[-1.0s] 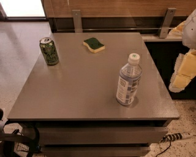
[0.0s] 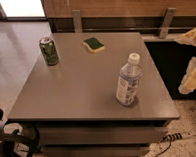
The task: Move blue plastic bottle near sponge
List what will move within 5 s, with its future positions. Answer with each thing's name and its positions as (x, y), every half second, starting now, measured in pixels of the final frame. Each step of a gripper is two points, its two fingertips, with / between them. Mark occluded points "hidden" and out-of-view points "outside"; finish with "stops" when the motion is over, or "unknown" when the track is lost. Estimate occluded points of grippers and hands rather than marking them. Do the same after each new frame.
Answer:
clear plastic bottle with blue label: (129, 82) (129, 82) (129, 82) (129, 82) (129, 82) (129, 82) (129, 82) (129, 81) (128, 81) (130, 75) (137, 61)
robot gripper: (181, 92)/(175, 40) (179, 99)/(169, 51) (169, 101)/(157, 55) (162, 102)/(153, 55) (154, 102)/(149, 55) (145, 103)/(143, 55) (132, 103)/(134, 56) (125, 89)/(128, 62) (122, 84)/(125, 63) (124, 78)/(127, 59) (131, 62)/(135, 46)

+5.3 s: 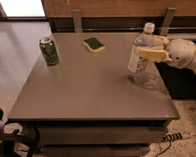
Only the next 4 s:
clear plastic bottle with blue label: (141, 51) (136, 40) (132, 30) (126, 23) (117, 24) (113, 30) (111, 33) (111, 33) (110, 33)
robot gripper: (136, 51)/(140, 37) (131, 39)/(135, 28) (126, 27)/(130, 19) (120, 19)/(124, 13) (111, 21)/(116, 15) (106, 26)/(111, 20) (104, 29)/(110, 22) (103, 30)/(109, 24) (102, 30)/(108, 24)

